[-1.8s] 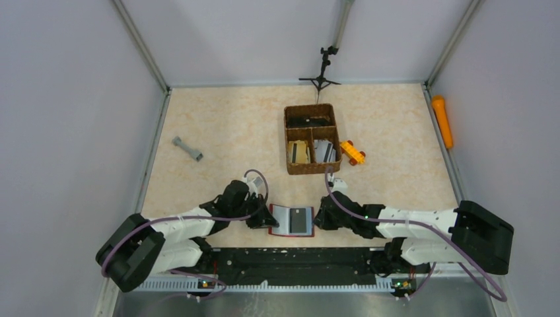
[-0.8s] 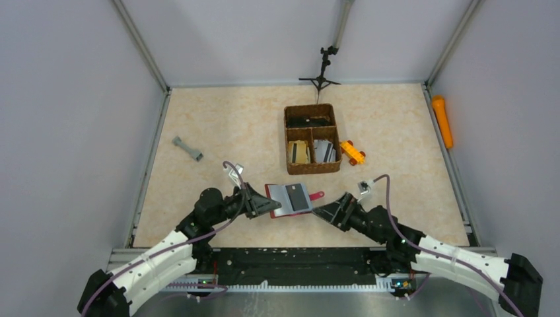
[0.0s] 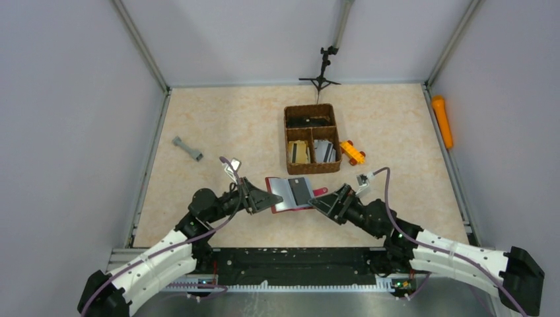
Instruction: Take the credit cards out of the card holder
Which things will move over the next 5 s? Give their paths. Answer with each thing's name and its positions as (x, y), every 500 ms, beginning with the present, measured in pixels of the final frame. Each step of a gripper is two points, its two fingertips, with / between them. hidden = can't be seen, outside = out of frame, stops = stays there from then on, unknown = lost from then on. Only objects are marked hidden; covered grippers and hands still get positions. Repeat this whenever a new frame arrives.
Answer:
red card holder: (291, 194) (292, 185) (294, 182) (298, 185) (300, 189) stops
black credit card: (299, 191) (302, 181) (302, 179) (306, 180) (306, 184) (304, 184) stops
robot's left gripper: (282, 198)/(282, 198) (284, 190)/(284, 190) (284, 190)/(284, 190) (269, 190)/(279, 187) (285, 191)/(289, 190) (296, 192)/(300, 191) (298, 191)/(299, 190) (296, 189)/(296, 189) (296, 189)/(296, 189) (295, 190)/(295, 190) (296, 195)/(298, 194)
robot's right gripper: (310, 200)/(318, 206) (304, 181)/(308, 187) (307, 180)/(307, 181) (311, 182)/(312, 182) (310, 186)/(311, 186) (307, 186)/(308, 186) (306, 186)/(306, 186) (302, 185)/(303, 186) (305, 187)/(307, 188) (310, 186)/(311, 186) (307, 190)/(308, 190)

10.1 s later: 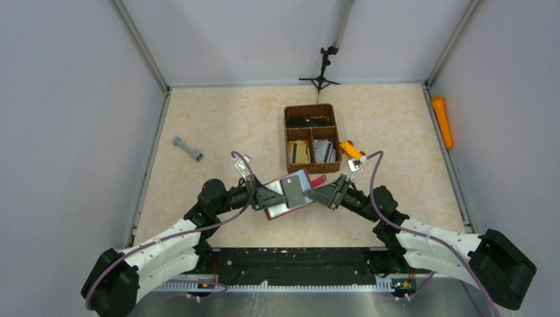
red card holder: (288, 194) (287, 195) (289, 194) (292, 193) (299, 190) (306, 195) (315, 200) stops
black credit card: (293, 191) (291, 193) (291, 193) (288, 193) (287, 192) (288, 194) (294, 172) (306, 130) (307, 104) (301, 115) (298, 122)
robot's left gripper: (287, 198)/(287, 198) (287, 200)/(287, 200) (286, 199)/(286, 199) (284, 199)/(284, 199) (281, 198)/(281, 198) (282, 200)/(282, 200) (288, 182)/(288, 182) (303, 134)/(303, 134) (308, 107)/(308, 107) (298, 96)/(298, 96) (298, 107)/(298, 107)
robot's right gripper: (305, 192)/(305, 192) (304, 194)/(304, 194) (307, 193)/(307, 193) (310, 192)/(310, 192) (317, 190)/(317, 190) (322, 195)/(322, 195) (327, 199)/(327, 199) stops

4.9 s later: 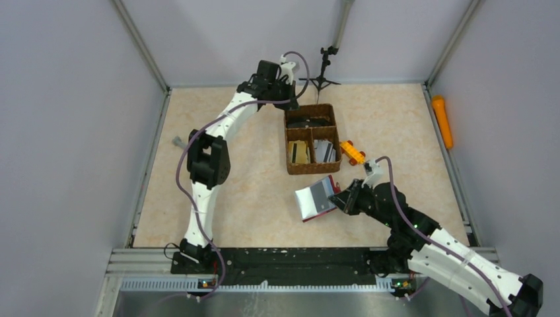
red card holder: (317, 198) (318, 199) (319, 195) (320, 195) (319, 195) (318, 192) (311, 188) (301, 187) (300, 187) (298, 190) (297, 192)
black credit card: (298, 122) (298, 122) (298, 122) (294, 127) (280, 139) (271, 136) (266, 134) stops
brown wicker basket: (312, 138) (312, 138) (312, 138) (301, 145) (277, 158) (267, 154) (260, 151) stops
robot's left gripper: (298, 107)/(298, 107) (294, 127)/(298, 128) (280, 130)/(302, 132) (279, 151)/(281, 151) (249, 160)/(249, 161) (224, 137)/(238, 147) (212, 118)/(241, 119) (281, 195)/(293, 194) (289, 193)/(296, 192) (292, 195)/(292, 195) (293, 197)/(293, 197)
robot's right gripper: (330, 197)/(330, 197) (331, 197)/(331, 197) (332, 195)/(332, 195) (334, 196)/(335, 196) (334, 193)/(335, 193) (334, 191)/(335, 191) (325, 189)/(326, 189) (318, 186)/(319, 186) (319, 187)/(319, 187) (315, 189)/(315, 189) (308, 193)/(308, 193)

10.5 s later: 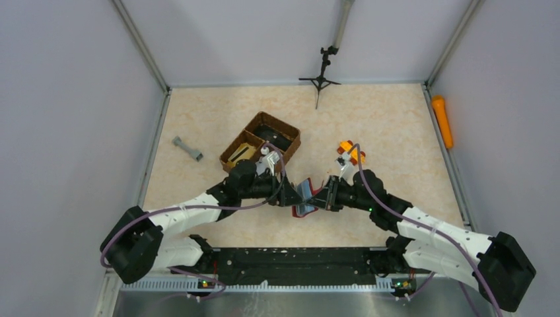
red card holder: (304, 198) (301, 199) (300, 201) (308, 200) (306, 200) (307, 204) (307, 208) (308, 208) (311, 205) (314, 201) (316, 199)
robot's left gripper: (298, 200)/(306, 202) (294, 204)/(305, 204) (297, 203)/(307, 203) (299, 204)/(305, 203) (297, 206)/(303, 206) (295, 207)/(295, 207) (299, 208)/(299, 208) (295, 208)/(295, 208) (302, 203)/(302, 203) stops
robot's right gripper: (307, 202)/(307, 202) (308, 202)/(309, 202) (308, 202)/(309, 202) (314, 202)/(314, 202) (312, 201)/(313, 201) (313, 206)/(322, 207) (312, 214)/(319, 215) (320, 208)/(331, 208) (316, 204)/(320, 204) (314, 197)/(316, 197) (312, 195)/(313, 195)

